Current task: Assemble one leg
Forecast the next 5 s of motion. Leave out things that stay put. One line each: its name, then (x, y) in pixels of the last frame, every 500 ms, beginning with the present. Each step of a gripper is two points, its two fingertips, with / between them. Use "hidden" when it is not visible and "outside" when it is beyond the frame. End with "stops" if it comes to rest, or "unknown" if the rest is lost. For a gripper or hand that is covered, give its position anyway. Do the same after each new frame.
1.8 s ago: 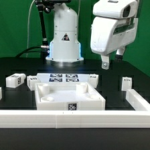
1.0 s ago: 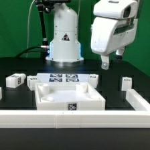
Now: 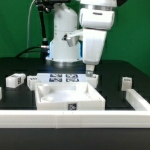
white square tabletop: (67, 96) (67, 96) (67, 96) (67, 96) (67, 96) (67, 96) (67, 96) (66, 96) (69, 96) (84, 98) (101, 101)
gripper: (90, 75)/(90, 68) (85, 76)/(86, 69) (72, 80)/(69, 72) (72, 81)/(68, 73) (69, 85)/(66, 77) (66, 93)/(64, 84) (66, 92)/(64, 85) (65, 89)/(65, 88) (65, 89)/(65, 88) (86, 90)/(85, 89) (101, 94)/(101, 93)

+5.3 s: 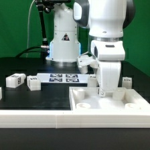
gripper: (101, 94)/(101, 93) (103, 99)/(99, 90) (103, 98)/(99, 89) (106, 84)/(104, 76) (104, 83)/(107, 76) (106, 83)/(121, 79) (107, 83)/(127, 80) (117, 81)/(139, 81) (116, 80)/(138, 80) (114, 79)/(135, 80) (116, 80)/(137, 81)

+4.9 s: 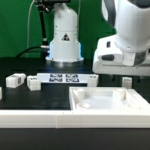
white table leg with tags: (127, 83) (127, 83) (127, 83) (124, 83) (124, 83) (122, 71) (123, 72) (122, 71) (124, 64) (126, 66) (127, 68)
gripper: (115, 81)/(137, 81) (115, 83)/(135, 84) (114, 84)/(135, 85) (120, 84)/(129, 85) (120, 84)/(129, 85) (118, 70)/(128, 70) (119, 73)/(129, 72) (117, 69)/(127, 68) (119, 60)/(130, 59) (121, 61)/(132, 60) (125, 54)/(137, 52)

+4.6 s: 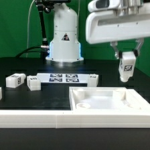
white table leg with tags: (127, 66) (127, 68) (128, 70) (131, 73) (135, 78) (135, 87) (134, 92) stops
gripper: (123, 56)/(134, 55) (125, 54)/(137, 52) (122, 59)/(134, 58) (122, 59)/(134, 58) (129, 65)/(141, 64) (128, 74)/(141, 72) (127, 80)/(140, 79) (121, 81)/(146, 79) (120, 81)/(147, 78) (119, 82)/(147, 78) (119, 83)/(147, 79)

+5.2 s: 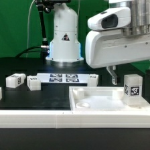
gripper: (120, 83)/(147, 78) (127, 82)/(140, 80) (128, 82)/(141, 80) (128, 82)/(142, 82) (132, 81)/(142, 83) (127, 80)/(145, 83) (120, 84)/outside (123, 85)/outside (130, 85)/(142, 84) (129, 85)/(142, 84) (127, 85)/(141, 86)

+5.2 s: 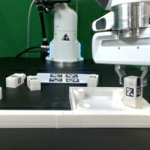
gripper: (128, 84)/(140, 85) (129, 84)/(138, 86) (122, 84)/(144, 87) (122, 84)/outside (122, 85)/outside (125, 85)/(147, 85) (130, 85)/(142, 85) (129, 85)/(142, 86) (128, 85)/(140, 87) (131, 84)/(138, 86) (129, 83)/(141, 87)

